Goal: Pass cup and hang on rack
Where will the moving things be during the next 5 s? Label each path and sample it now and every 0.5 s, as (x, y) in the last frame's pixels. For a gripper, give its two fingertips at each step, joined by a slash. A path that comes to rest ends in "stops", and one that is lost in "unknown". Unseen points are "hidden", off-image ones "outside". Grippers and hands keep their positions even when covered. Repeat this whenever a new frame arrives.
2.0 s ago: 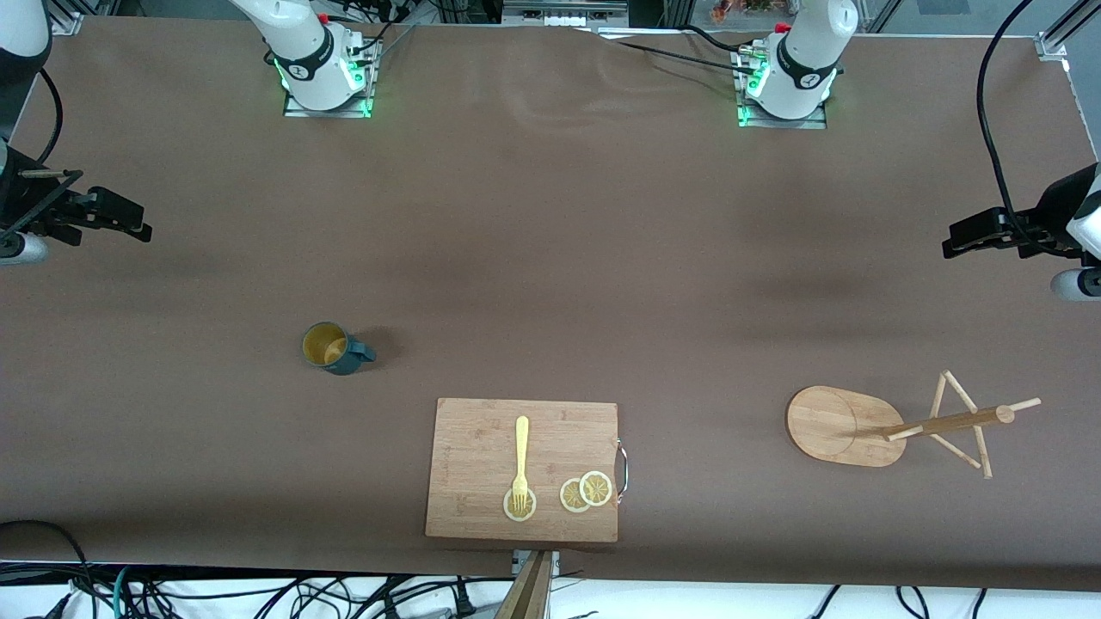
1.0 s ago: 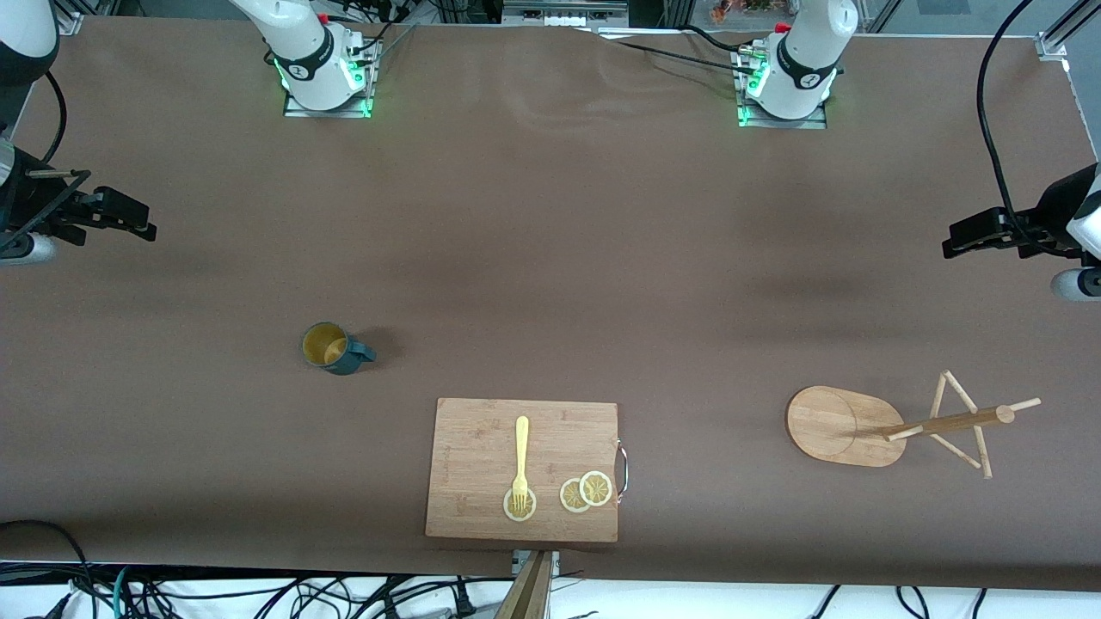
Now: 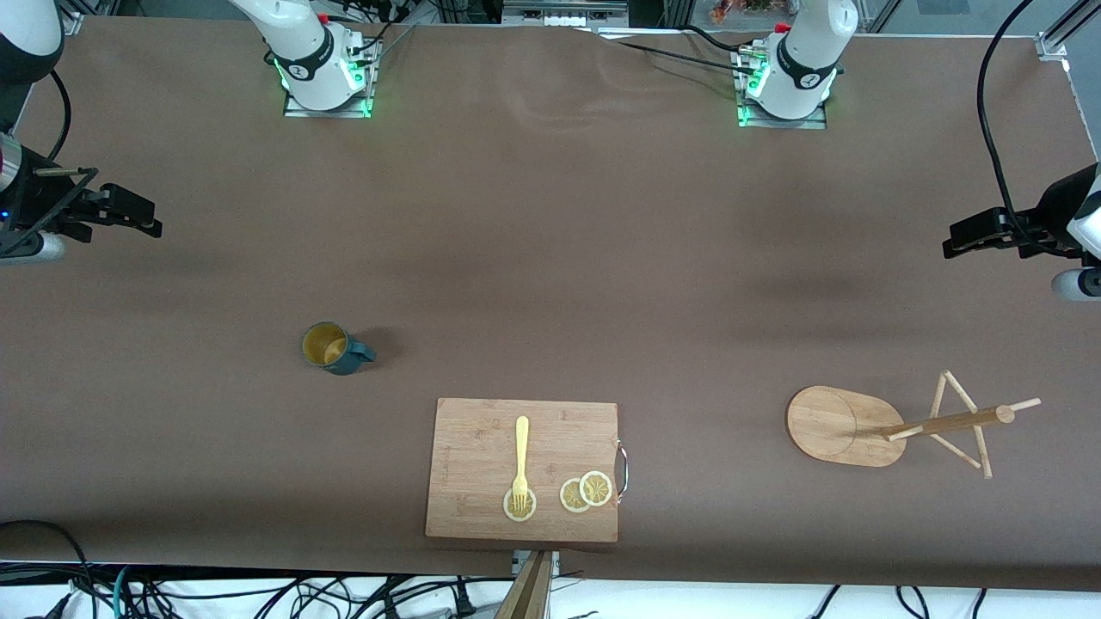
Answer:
teal mug with yellow interior: (335, 349) (335, 349) (335, 349) (335, 349) (338, 349) (341, 349) (357, 343) (462, 313) (550, 292) (593, 286) (594, 289)
robot's left gripper: (947, 250)/(1016, 249) (947, 250)/(1016, 249) (947, 251)/(1015, 250) (957, 253)/(1025, 251) (963, 253)/(1031, 250) (958, 253)/(1026, 251) (958, 253)/(1027, 251) (959, 257)/(1028, 254) (941, 263)/(1010, 263) (949, 264)/(1017, 263) (927, 263)/(994, 268)
robot's right gripper: (92, 235)/(156, 231) (134, 239)/(197, 234) (193, 306)/(250, 301) (248, 342)/(298, 338) (278, 344)/(320, 341) (307, 347)/(314, 347) (307, 344)/(309, 343) (418, 312)/(421, 312) (539, 277)/(541, 277) (567, 285)/(572, 286) (537, 282)/(576, 291)

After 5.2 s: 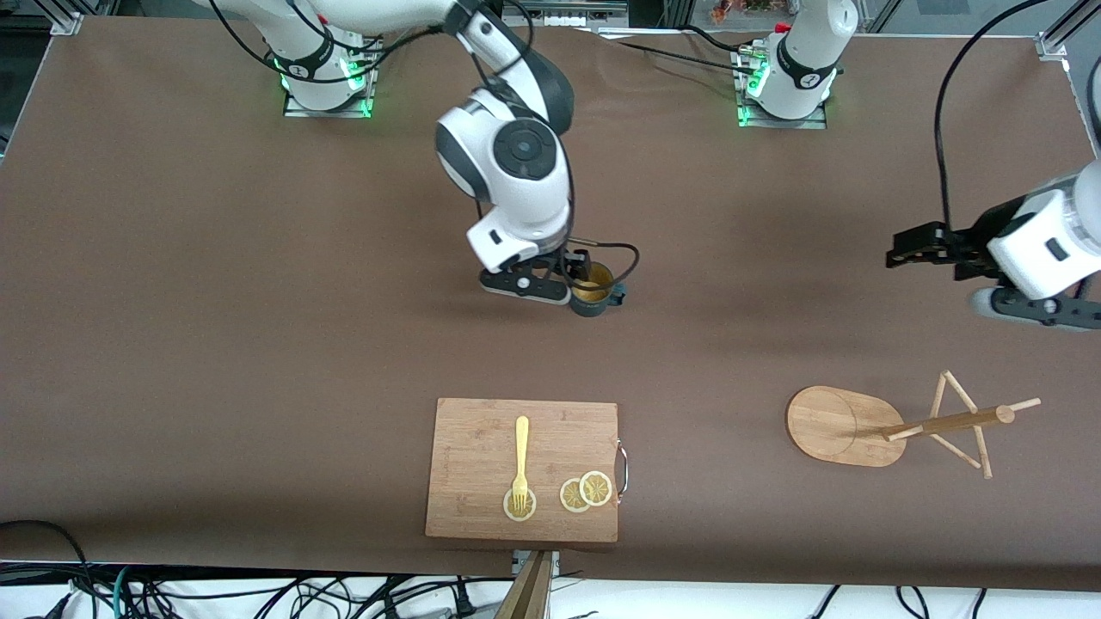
teal mug with yellow interior: (594, 289) (594, 289) (594, 289) (594, 289) (594, 289) (594, 289) (594, 289) (594, 289) (596, 294) (598, 299) (647, 285)
robot's left gripper: (889, 259)/(951, 271) (803, 231)/(845, 264) (747, 235)/(773, 275) (703, 254)/(721, 300) (674, 264)/(681, 311) (650, 275)/(656, 319) (628, 277)/(635, 318) (611, 272)/(617, 314) (607, 283)/(610, 304) (612, 296)/(614, 306) (646, 283)/(648, 294)
robot's right gripper: (515, 273)/(566, 283) (368, 267)/(428, 262) (171, 280)/(235, 264) (121, 251)/(186, 239) (104, 210)/(171, 203) (88, 213)/(153, 211) (99, 215)/(164, 212) (106, 216)/(171, 212) stops

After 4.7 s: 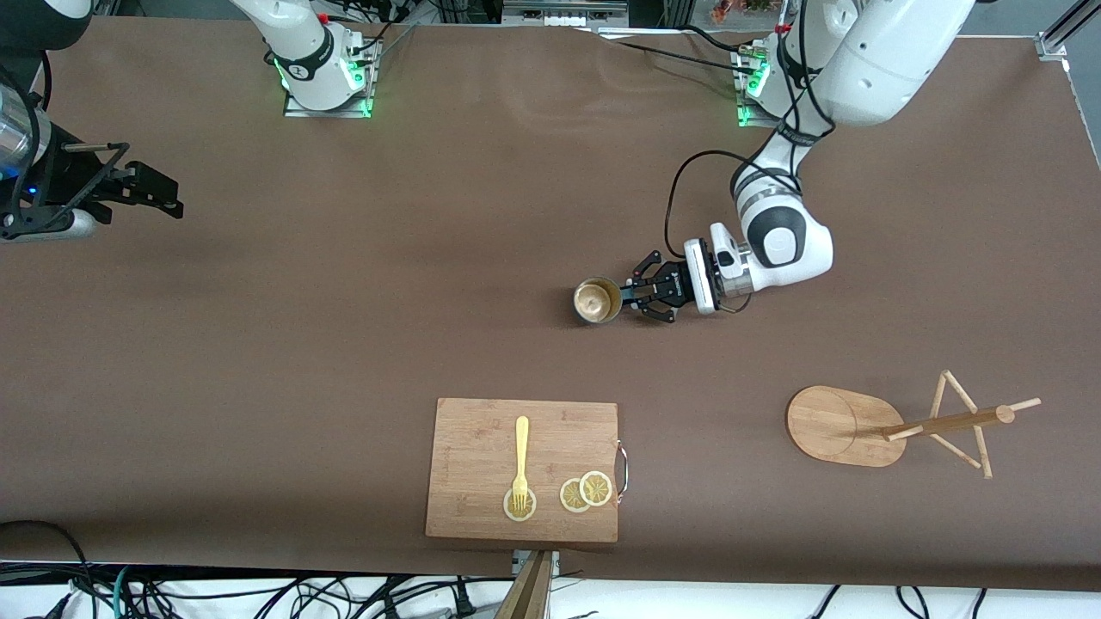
teal mug with yellow interior: (599, 301) (680, 274) (761, 262) (843, 273) (875, 300) (903, 329) (928, 355) (934, 365) (940, 374) (944, 383) (934, 387)
robot's left gripper: (614, 294)/(616, 305) (682, 268)/(685, 279) (791, 232)/(791, 243) (859, 243)/(855, 250) (904, 273)/(894, 275) (930, 300)/(918, 302) (939, 324)/(925, 325) (937, 336)/(923, 336) (945, 344)/(931, 345) (953, 350)/(940, 351) (950, 356)/(936, 356)

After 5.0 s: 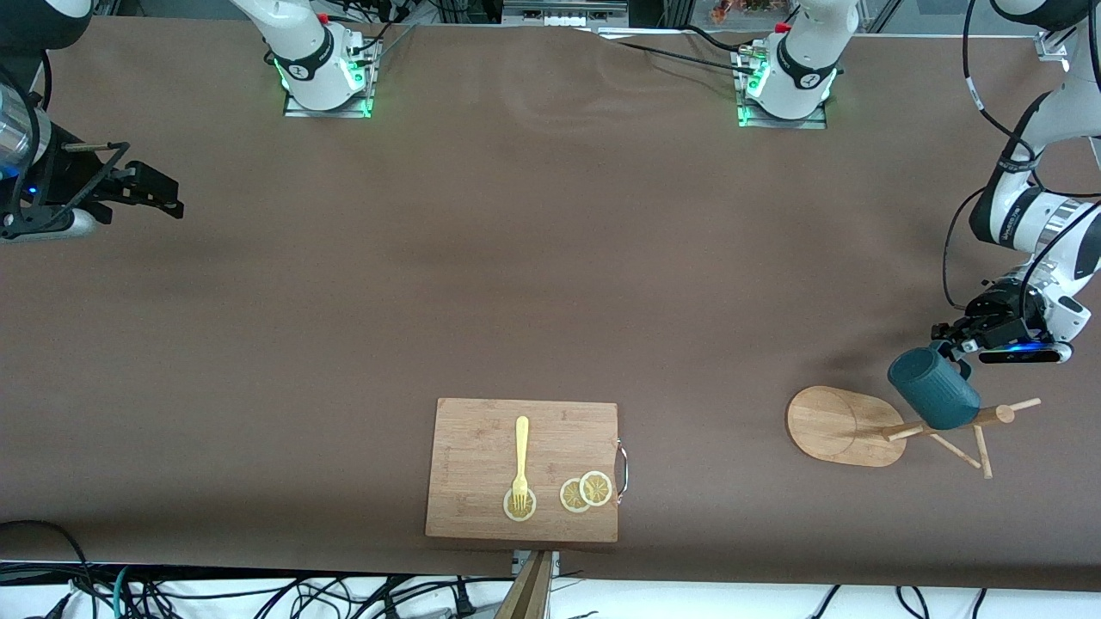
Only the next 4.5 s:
robot's left gripper: (950, 356)/(936, 356) (956, 353)/(924, 355) (961, 303)/(922, 309) (951, 245)/(939, 258) (939, 240)/(970, 253) (939, 256)/(1001, 272) (991, 226)/(1064, 236) (957, 218)/(1028, 221) (949, 225)/(1018, 227) (949, 225)/(1018, 227)
robot's right gripper: (112, 217)/(178, 212) (112, 217)/(178, 212) (112, 217)/(178, 212) (118, 217)/(182, 212) (122, 217)/(186, 212) (130, 218)/(194, 211) (127, 219)/(192, 211) (129, 219)/(193, 211) stops

